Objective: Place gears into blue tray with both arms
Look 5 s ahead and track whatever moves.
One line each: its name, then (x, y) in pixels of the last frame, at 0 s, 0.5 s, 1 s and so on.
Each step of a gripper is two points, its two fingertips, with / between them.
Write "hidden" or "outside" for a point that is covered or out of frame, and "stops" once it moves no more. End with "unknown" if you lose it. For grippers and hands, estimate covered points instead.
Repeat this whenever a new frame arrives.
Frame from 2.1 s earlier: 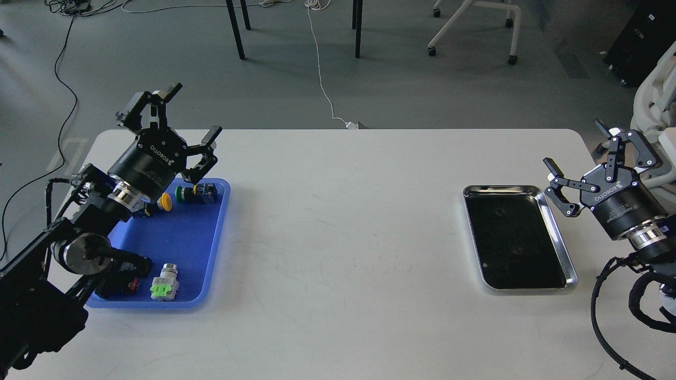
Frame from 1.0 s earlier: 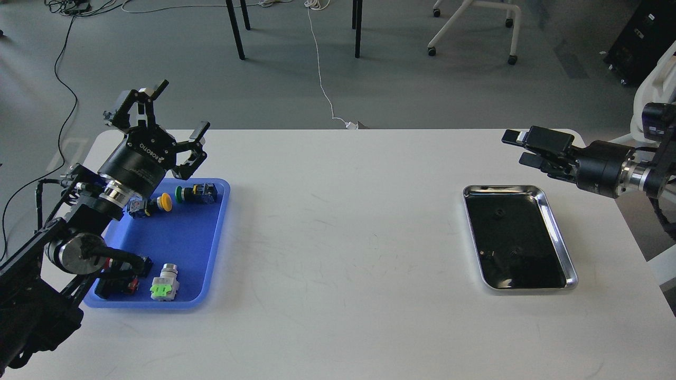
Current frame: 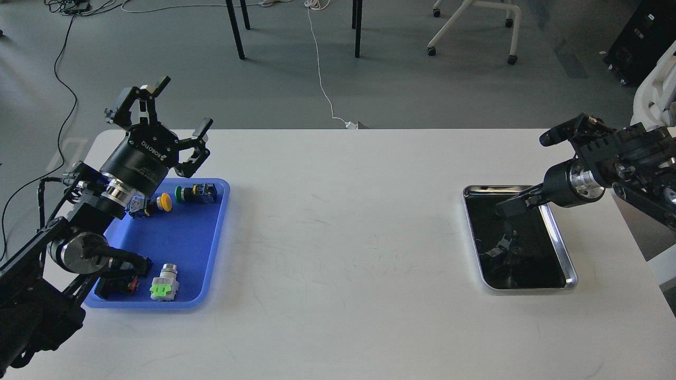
robot's left gripper: (166, 81)/(207, 119) (161, 79)/(202, 117) (162, 78)/(204, 116) (163, 77)/(204, 116) (163, 77)/(204, 116) (163, 77)/(204, 116) (163, 77)/(205, 115) (163, 74)/(204, 114) (159, 73)/(200, 113) stops
robot's right gripper: (501, 208)/(528, 195) (487, 212)/(510, 200) (493, 216)/(512, 206) (490, 220)/(508, 210) (486, 222)/(498, 215) (490, 217)/(498, 213) (480, 193)/(487, 189) (388, 204)/(394, 198) (383, 212)/(390, 206) (367, 220)/(373, 214) (328, 238)/(334, 232)

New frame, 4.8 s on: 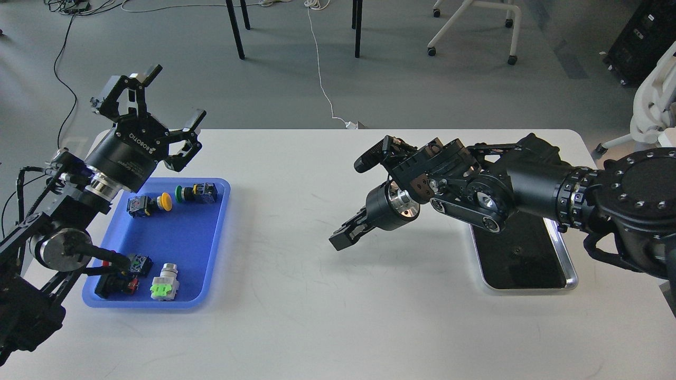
robot's left gripper: (157, 69)/(200, 110) (158, 72)/(200, 113) (158, 74)/(200, 114) (158, 76)/(200, 116) (158, 76)/(200, 117) (157, 76)/(199, 116) (170, 78)/(208, 119) (222, 91)/(240, 126) (356, 194)/(333, 174) (397, 267)/(381, 228) (371, 267)/(356, 234)
robot's right gripper: (337, 239)/(343, 233) (323, 252)/(329, 245) (328, 260)/(335, 253) (334, 266)/(342, 257) (337, 267)/(349, 255) (318, 262)/(341, 235) (373, 149)/(396, 161) (530, 79)/(503, 120) (617, 140)/(575, 172) (642, 137)/(598, 170) (649, 132)/(603, 165)

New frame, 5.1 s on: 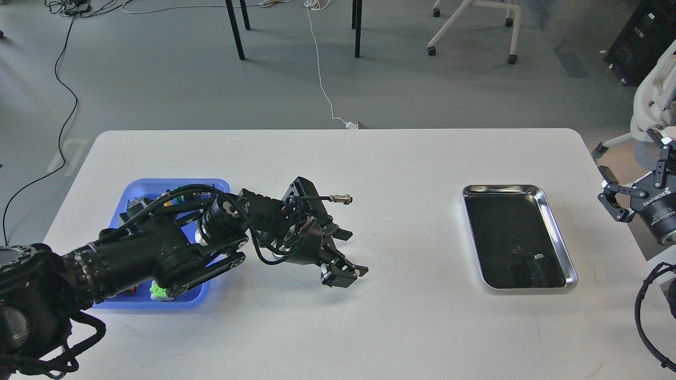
small black gear: (340, 259) (340, 259) (340, 259) (292, 235) (243, 211) (194, 210) (172, 228) (159, 239) hidden (156, 242) (156, 242)
robot's left gripper: (367, 269)/(352, 239) (358, 271)/(345, 247) (351, 266)/(346, 257) (346, 263)/(343, 259) (276, 197)/(274, 193) (206, 210)/(203, 206) (172, 235)/(168, 231) (169, 248)/(155, 234) (175, 237)/(152, 215) (254, 130)/(230, 127) (195, 81)/(216, 119)
robot's right gripper: (649, 131)/(604, 165) (650, 131)/(604, 165) (650, 132)/(604, 165) (649, 133)/(603, 166) (647, 134)/(601, 167) (641, 135)/(597, 168) (640, 135)/(595, 168) (640, 135)/(595, 168) (640, 134)/(595, 167) (639, 135)/(594, 168) (604, 135)/(569, 172)

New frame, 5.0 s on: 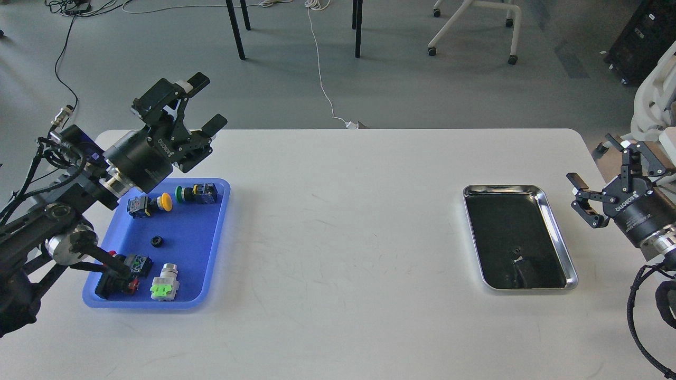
small black gear: (518, 250) (518, 250) hidden hidden hidden (517, 250) (503, 243) (469, 214) (427, 191) (358, 223) (354, 246)
robot's left gripper: (199, 79)/(219, 117) (161, 90)/(193, 127) (165, 89)/(198, 126) (164, 88)/(197, 125) (163, 87)/(196, 124) (162, 86)/(196, 124) stops
robot's right gripper: (607, 135)/(570, 172) (530, 161)/(546, 180) (510, 247)/(539, 227) (493, 257)/(519, 236) (503, 261)/(526, 242) (505, 257)/(519, 245) (511, 257)/(518, 251) (506, 235)/(513, 228) (422, 193)/(428, 185) (352, 223)/(357, 215) (351, 250)/(356, 241)

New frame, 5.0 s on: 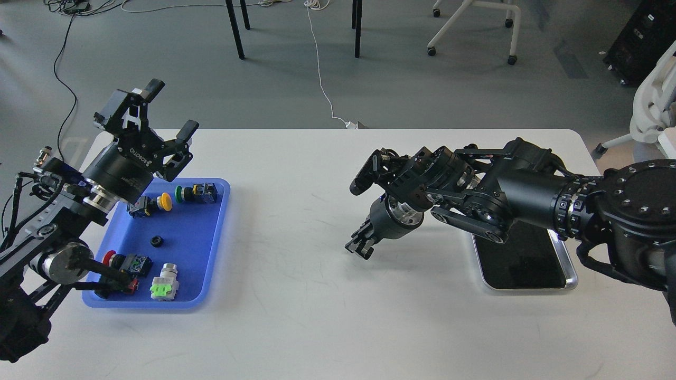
small black gear: (354, 248) (354, 249) (354, 249) (354, 249) (354, 249) (354, 249) (354, 249) (354, 249) (354, 249) (354, 249) (319, 236)
robot's left gripper: (158, 84)/(192, 121) (158, 84)/(192, 122) (160, 84)/(194, 122) (192, 99)/(218, 136) (282, 148)/(274, 166) (353, 228)/(333, 197) (362, 255)/(348, 224) (372, 260)/(359, 233) (364, 260)/(354, 240) (357, 254)/(352, 246) (356, 250)/(354, 245)
robot's right gripper: (351, 250)/(356, 241) (350, 253)/(358, 239) (349, 210)/(376, 192) (437, 86)/(442, 121) (565, 112)/(535, 147) (592, 141)/(558, 172) (596, 142)/(561, 174) stops

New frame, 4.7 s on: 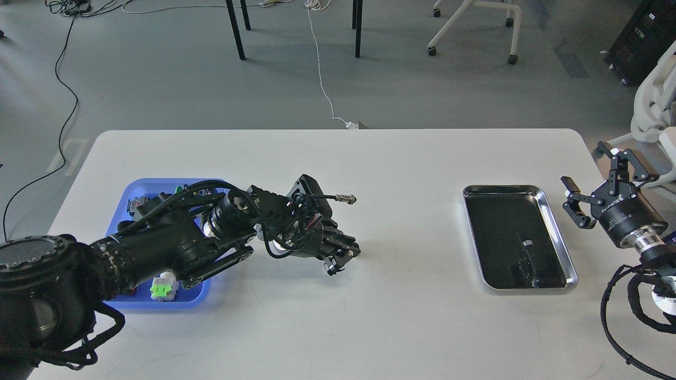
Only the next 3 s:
small black gear: (354, 249) (294, 227) (232, 207) (196, 222) (184, 233) stops
robot's left gripper: (356, 252)/(353, 247) (346, 229)/(344, 223) (231, 212)/(228, 207) (189, 229)/(185, 224) (192, 244)/(172, 219) (244, 164)/(217, 154) (202, 121)/(212, 153)
robot's right gripper: (600, 144)/(565, 175) (600, 144)/(565, 175) (599, 144)/(564, 176) (595, 145)/(561, 177) (595, 145)/(561, 177) (595, 140)/(559, 173) (581, 124)/(545, 158)

